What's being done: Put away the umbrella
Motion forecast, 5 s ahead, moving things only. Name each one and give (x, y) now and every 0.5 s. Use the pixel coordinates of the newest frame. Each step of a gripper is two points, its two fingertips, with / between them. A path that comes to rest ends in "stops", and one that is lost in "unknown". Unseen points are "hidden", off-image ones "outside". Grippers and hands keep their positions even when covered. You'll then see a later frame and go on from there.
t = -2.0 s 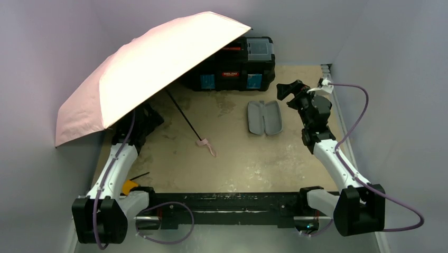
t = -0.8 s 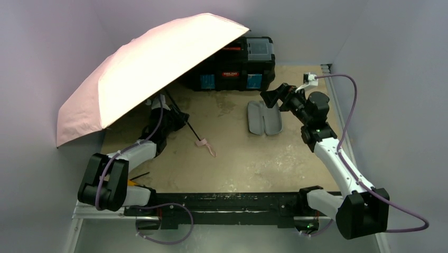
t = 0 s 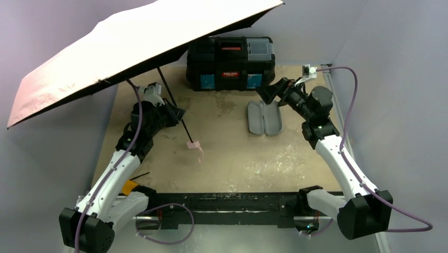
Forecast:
pink umbrella with black lining: (133, 56) (148, 41) (176, 30) (224, 37) (271, 44) (310, 49) (304, 39) (306, 36) (313, 41) (306, 52) (297, 70)
robot's left gripper: (184, 111)/(185, 110) (186, 112)/(187, 112) (198, 113)/(199, 113) (209, 107)/(210, 108) (216, 112)/(217, 113) (217, 105)/(228, 115) (238, 109)/(250, 118) (240, 111)/(242, 111) (256, 114)/(257, 115) (263, 131)/(263, 132) (259, 153)/(260, 154)
robot's right gripper: (257, 87)/(271, 86) (246, 82)/(257, 76) (240, 78)/(245, 70) (224, 58)/(227, 50) (218, 43)/(218, 42) (234, 33)/(235, 33) (240, 42)/(242, 43) (243, 46)/(245, 47) (247, 30)/(266, 38) (265, 47)/(283, 51) (265, 80)/(283, 84)

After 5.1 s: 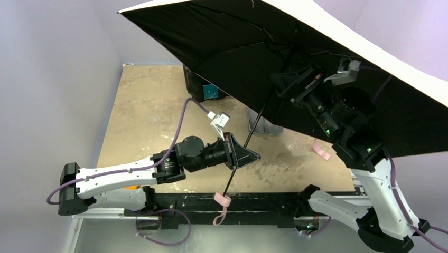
pink umbrella with black lining: (294, 75) (295, 75) (295, 75) (293, 71) (290, 63) (289, 49) (290, 35) (274, 31) (273, 38) (271, 41) (266, 37)
robot's left gripper: (259, 155)/(260, 155) (259, 156)/(260, 157) (260, 156)/(260, 156) (261, 154)/(261, 154) (265, 149)/(265, 150) (265, 144)/(266, 144) (249, 147)/(258, 151) (251, 157)/(253, 158) (241, 153)/(242, 153) (241, 149)/(242, 149) (241, 148)/(242, 149)
robot's right gripper: (275, 72)/(293, 79) (300, 57)/(309, 71) (292, 62)/(292, 70) (291, 58)/(284, 60) (289, 52)/(283, 51) (283, 38)/(281, 38) (305, 9)/(304, 9) (271, 17)/(272, 19) (249, 21)/(259, 32) (265, 26)/(260, 30) (271, 18)/(260, 19)

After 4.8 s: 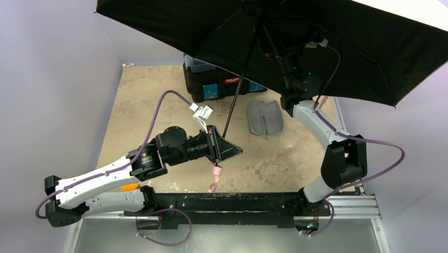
pink umbrella with black lining: (270, 39) (260, 32) (249, 28) (264, 36) (265, 36) (270, 42) (268, 40) (239, 39) (214, 45) (213, 58) (246, 64)
robot's left gripper: (241, 149)/(242, 149) (242, 148)/(243, 148) (241, 145)/(242, 146) (240, 147)/(240, 147) (239, 147)/(240, 147) (243, 150)/(244, 150) (243, 148)/(243, 149) (221, 142)/(227, 144) (230, 152)/(233, 153) (211, 164)/(212, 164) (200, 153)/(201, 154)
robot's right gripper: (268, 24)/(258, 25) (265, 9)/(259, 12) outside/(249, 6) (241, 20)/(239, 25) (252, 22)/(245, 25) (260, 13)/(252, 17) (250, 13)/(248, 15) (240, 18)/(241, 20) (217, 29)/(218, 30) (208, 60)/(210, 62) (189, 99)/(190, 100)

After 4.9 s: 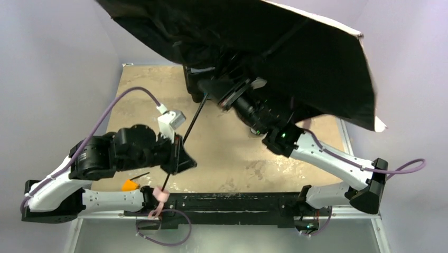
pink umbrella with black lining: (255, 59) (199, 91) (213, 88) (209, 82) (209, 81) (209, 80) (211, 84) (215, 92) (218, 99) (218, 103) (214, 104)
robot's left gripper: (196, 160)/(197, 161) (207, 138)/(209, 138) (182, 140)/(202, 144) (174, 152)/(194, 161) (179, 154)/(195, 161) (183, 160)/(189, 163) (179, 151)/(186, 153) (185, 129)/(191, 130) (185, 132)/(192, 133) (194, 133)/(200, 134) (194, 128)/(200, 129)
robot's right gripper: (198, 84)/(199, 86) (187, 109)/(188, 111) (196, 109)/(198, 111) (188, 104)/(191, 106) (187, 106)/(189, 108) (186, 104)/(188, 106) (186, 106)/(189, 108) (179, 118)/(181, 120) (184, 122)/(196, 131) (193, 119)/(205, 128) (195, 111)/(203, 123)

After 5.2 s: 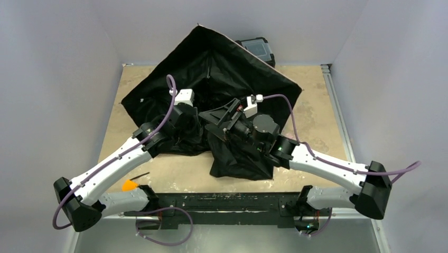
pink umbrella with black lining: (212, 105) (216, 132) (214, 145) (210, 139) (209, 121) (210, 116) (209, 116) (210, 127) (218, 136) (222, 139) (225, 142)
robot's left gripper: (193, 126)/(199, 126) (193, 128)/(199, 128) (191, 137)/(197, 137) (188, 145)/(193, 145) (193, 138)/(198, 138) (195, 134)/(201, 135) (191, 120)/(198, 120) (180, 160)/(195, 162) (163, 152)/(181, 150) (173, 134)/(196, 130) (203, 137)/(223, 135)
robot's right gripper: (201, 112)/(207, 124) (202, 117)/(212, 131) (204, 123)/(210, 137) (198, 132)/(198, 133) (199, 111)/(199, 111) (198, 114)/(199, 115) (193, 100)/(194, 100) (199, 140)/(200, 140) (197, 144)/(213, 142) (217, 158)/(234, 154) (226, 161)/(243, 158)

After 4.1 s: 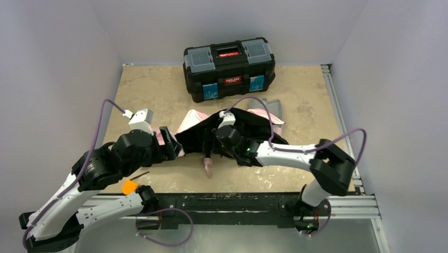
pink umbrella with black lining: (220, 137) (223, 140) (226, 143) (230, 145) (231, 146) (231, 147) (229, 144) (225, 141) (221, 138) (217, 137) (215, 138)
robot's left gripper: (162, 148)/(182, 146) (180, 133)/(202, 130) (208, 139)/(224, 137) (209, 145)/(217, 145) (185, 136)/(208, 136) (162, 151)/(185, 150) (166, 157)/(185, 153) (188, 151)/(189, 150) (203, 146)/(204, 146) (187, 133)/(203, 133) (193, 110)/(213, 110)
robot's right gripper: (200, 143)/(217, 141) (222, 160)/(239, 156) (227, 162)/(244, 158) (239, 165)/(251, 160) (246, 122)/(267, 124) (258, 143)/(279, 147) (251, 149)/(269, 153) (240, 145)/(244, 145) (214, 151)/(219, 150) (216, 145)/(233, 139) (245, 130)/(265, 132)

